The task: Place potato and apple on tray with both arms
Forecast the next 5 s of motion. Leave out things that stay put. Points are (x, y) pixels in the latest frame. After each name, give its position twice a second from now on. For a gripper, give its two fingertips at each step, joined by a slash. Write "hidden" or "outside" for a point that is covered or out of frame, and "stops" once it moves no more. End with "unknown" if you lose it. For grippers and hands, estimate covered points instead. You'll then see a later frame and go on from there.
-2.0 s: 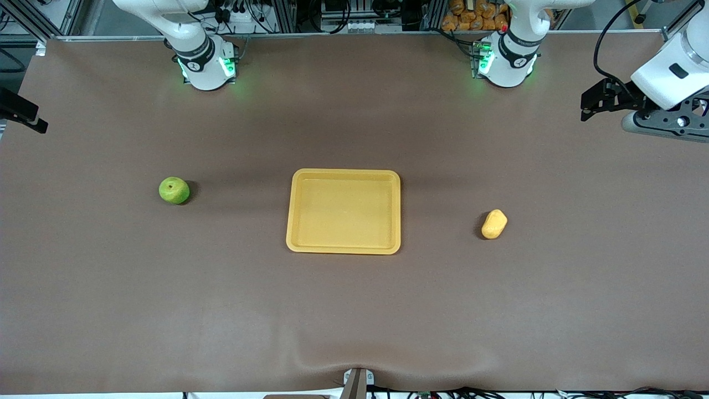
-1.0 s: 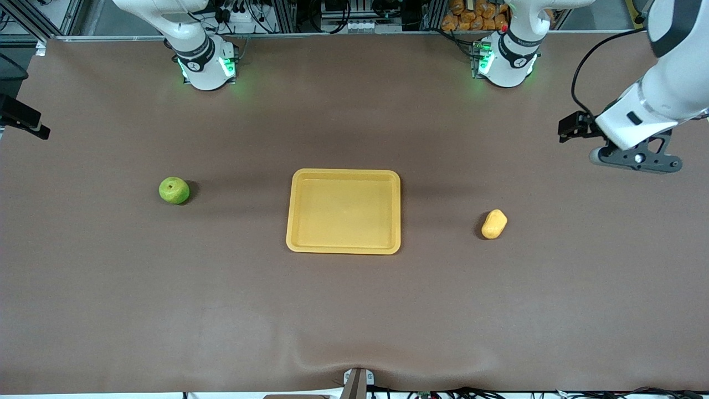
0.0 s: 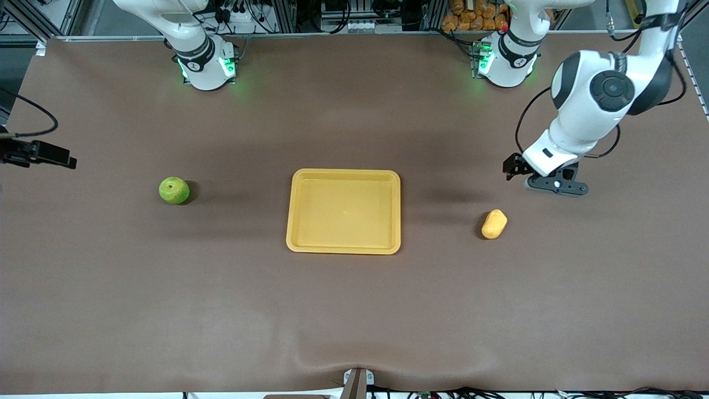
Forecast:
yellow potato: (494, 224) (494, 224) hidden hidden hidden hidden (501, 211) hidden hidden hidden (383, 202)
robot's left gripper: (512, 180)/(547, 185) (494, 200)/(525, 207) (485, 215)/(515, 226) (478, 220)/(503, 230) (481, 227)/(498, 233) (492, 224)/(510, 229) (488, 215)/(508, 218) (434, 194)/(454, 193) (376, 180)/(394, 177) (374, 186)/(391, 184) (386, 197)/(403, 195)
robot's right gripper: (31, 163)/(74, 164) (53, 177)/(92, 178) (58, 179)/(96, 181) (78, 194)/(113, 198) (90, 203)/(123, 207) (118, 203)/(146, 209) (134, 196)/(161, 206) (147, 192)/(172, 203) (153, 188)/(178, 199) (167, 187)/(191, 198) (167, 187)/(188, 197)

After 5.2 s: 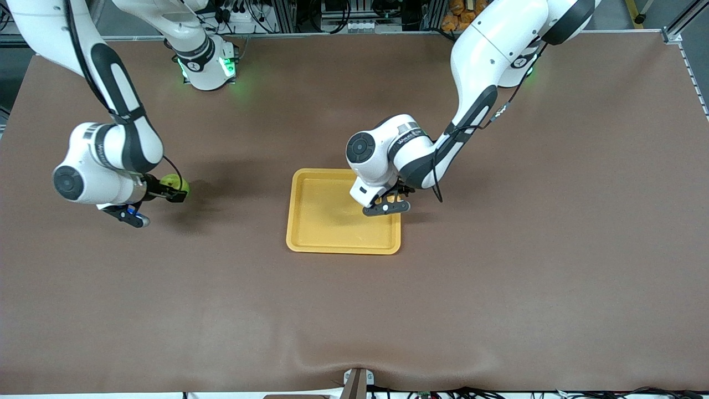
green apple: (174, 188) (165, 188) (173, 189) (217, 197) (256, 206) (282, 211) (300, 212) (305, 212) stops
robot's left gripper: (384, 199)/(408, 195) (378, 206)/(407, 201) (386, 212)/(420, 203) (445, 220)/(481, 206) (516, 201)/(557, 190) (585, 166)/(630, 161) (600, 141)/(648, 139) (598, 127)/(646, 130) (604, 136)/(655, 139) (602, 140)/(653, 143) (601, 142)/(652, 145)
robot's right gripper: (163, 184)/(184, 194) (142, 182)/(165, 193) (158, 183)/(182, 196) (201, 189)/(222, 206) (248, 198)/(266, 218) (278, 204)/(293, 225) (293, 204)/(307, 225) (299, 203)/(313, 223) (298, 202)/(313, 223) (291, 203)/(307, 227) (270, 208)/(287, 235)

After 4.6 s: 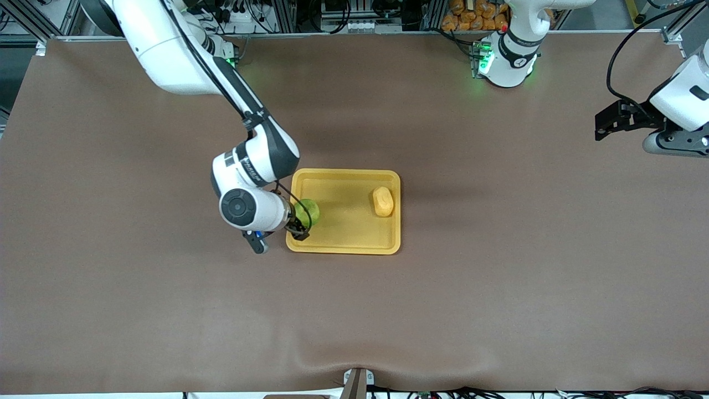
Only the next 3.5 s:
robot's right gripper: (288, 203)/(305, 228) (264, 207)/(281, 234) (222, 201)/(239, 232) (184, 187)/(206, 219) (122, 164)/(155, 190) (49, 140)/(91, 153) (32, 148)/(75, 152) (24, 147)/(69, 143)

